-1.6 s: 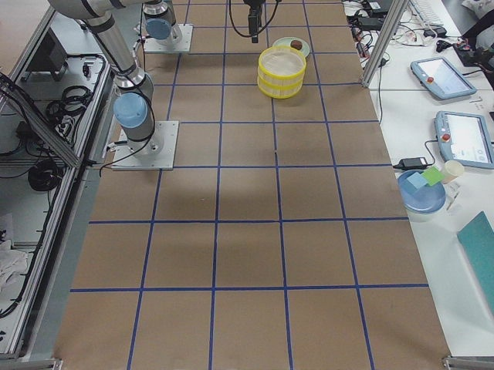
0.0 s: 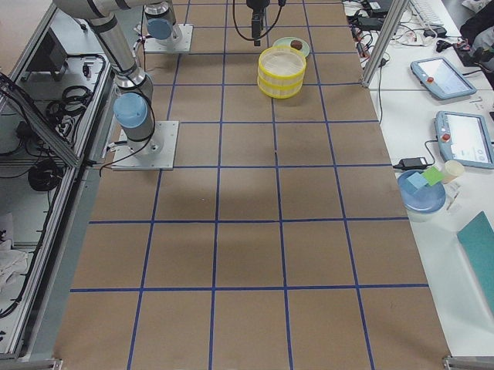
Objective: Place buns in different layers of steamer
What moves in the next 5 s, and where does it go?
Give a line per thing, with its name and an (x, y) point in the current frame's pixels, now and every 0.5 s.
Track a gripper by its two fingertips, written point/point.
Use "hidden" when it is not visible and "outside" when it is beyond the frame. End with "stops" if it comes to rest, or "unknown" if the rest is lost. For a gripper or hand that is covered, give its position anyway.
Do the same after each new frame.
yellow steamer layer with white liner: (282, 66) (282, 66) (282, 66) (282, 66) (282, 66) (281, 66) (279, 65) (278, 58) (267, 53) (256, 48) (252, 46)
left gripper: (257, 45)/(257, 40) (269, 58)/(269, 52) (282, 70)/(282, 64) (280, 75)/(280, 69) (278, 79)/(278, 73) (277, 82)/(277, 77) (278, 79)/(278, 76) (277, 73)/(277, 70) (267, 68)/(267, 65) (256, 63)/(256, 60) (252, 60)/(252, 57)
right gripper: outside outside outside outside outside (289, 35)/(289, 30) (288, 41)/(288, 36) (288, 45)/(288, 40) (287, 44)/(288, 40) (287, 43)/(287, 39) (284, 51)/(285, 47)

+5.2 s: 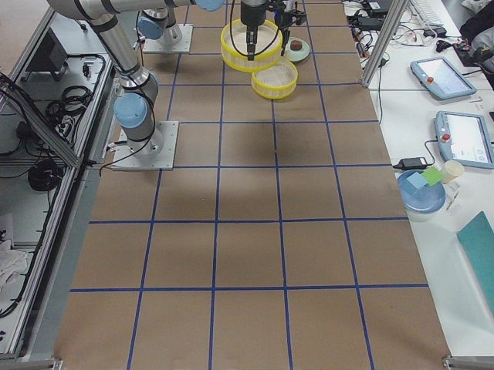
yellow steamer layer with white liner: (251, 45) (251, 45) (251, 45) (254, 48) (258, 52) (268, 56) (279, 59) (278, 61) (276, 63) stops
white bun: (282, 58) (280, 63) (278, 67) hidden hidden hidden hidden hidden hidden hidden hidden
left gripper: (251, 60)/(251, 57) (251, 60)/(251, 57) (251, 60)/(251, 57) (254, 63)/(254, 60) (258, 66)/(258, 63) (268, 69)/(268, 66) (279, 72)/(279, 69) (278, 73)/(278, 70) (277, 75)/(277, 72) stops
right gripper: (282, 56)/(283, 52) (282, 53)/(283, 49) (282, 50)/(283, 46) (285, 45)/(285, 40) (288, 39)/(288, 35) (291, 37)/(291, 32) (295, 36)/(295, 31) (295, 40)/(295, 35) (295, 44)/(295, 39) (295, 45)/(295, 41) (295, 38)/(295, 34)

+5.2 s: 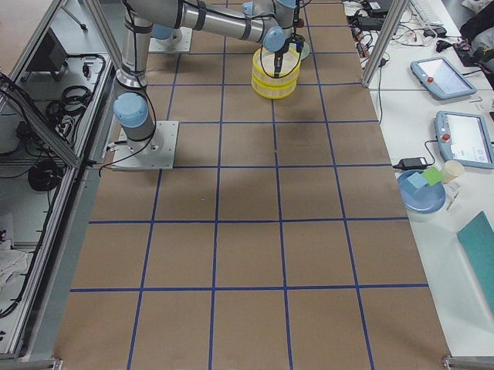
brown bun: hidden (296, 13) hidden hidden hidden hidden (279, 42) (274, 54) (269, 69) stops
left gripper: (276, 78)/(276, 75) (275, 79)/(275, 75) (275, 75)/(275, 69) (275, 66)/(275, 60) (272, 56)/(272, 50) (260, 45)/(260, 39) (254, 38)/(254, 33) (257, 40)/(257, 35) (259, 42)/(259, 36) (268, 42)/(268, 36) (270, 42)/(270, 36)
right gripper: (295, 35)/(295, 31) (294, 21)/(294, 17) (291, 16)/(291, 12) (286, 17)/(286, 13) (282, 22)/(282, 18) (280, 35)/(280, 30) (277, 44)/(277, 39) (276, 40)/(276, 34) (275, 33)/(275, 28) (268, 21)/(268, 16) (267, 16)/(267, 12)

